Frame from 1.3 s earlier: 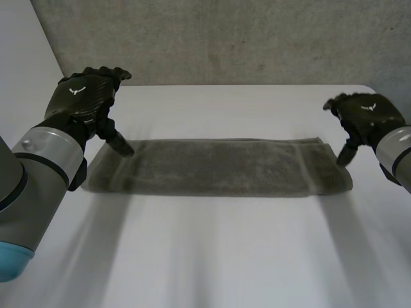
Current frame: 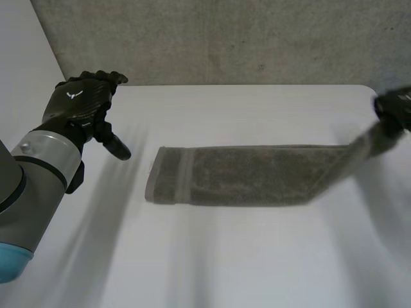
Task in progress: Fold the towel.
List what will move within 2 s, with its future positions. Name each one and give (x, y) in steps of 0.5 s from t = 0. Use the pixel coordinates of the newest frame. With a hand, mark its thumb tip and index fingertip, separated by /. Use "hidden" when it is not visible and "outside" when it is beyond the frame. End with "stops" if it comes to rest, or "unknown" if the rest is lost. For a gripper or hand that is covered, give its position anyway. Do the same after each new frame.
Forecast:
gray towel: (265, 173) (237, 174) (216, 174) (217, 175) (202, 181)
left robot hand: (127, 157)/(125, 80) (128, 159)/(127, 86) (130, 162)/(129, 90) (132, 159)/(131, 87) (132, 141)/(130, 67)
right robot hand: (387, 133)/(378, 113) (314, 161)/(298, 135) (262, 182)/(242, 155) (263, 183)/(253, 162) (177, 188)/(158, 170)

